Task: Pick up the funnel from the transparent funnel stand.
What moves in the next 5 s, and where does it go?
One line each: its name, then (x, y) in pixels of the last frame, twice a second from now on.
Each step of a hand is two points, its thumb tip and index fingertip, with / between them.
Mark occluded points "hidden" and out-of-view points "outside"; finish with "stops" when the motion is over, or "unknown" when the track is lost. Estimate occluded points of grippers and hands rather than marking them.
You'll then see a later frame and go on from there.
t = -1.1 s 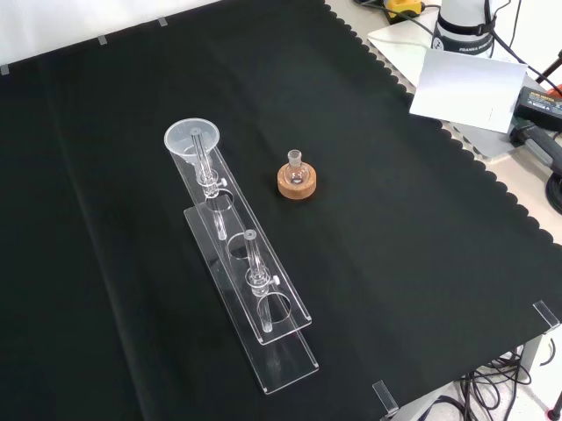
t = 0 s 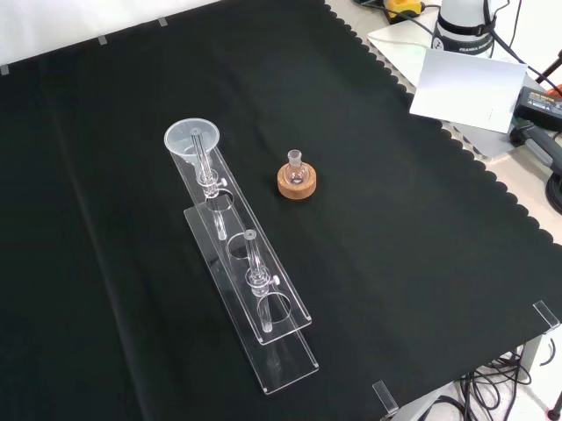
white and black robot hand: outside outside outside (225, 35)/(153, 24) (227, 74)/(149, 66) (227, 112)/(148, 113) (237, 128)/(154, 131) (239, 136)/(155, 140) (237, 144)/(153, 150) (233, 150)/(151, 157) (223, 152)/(152, 161)

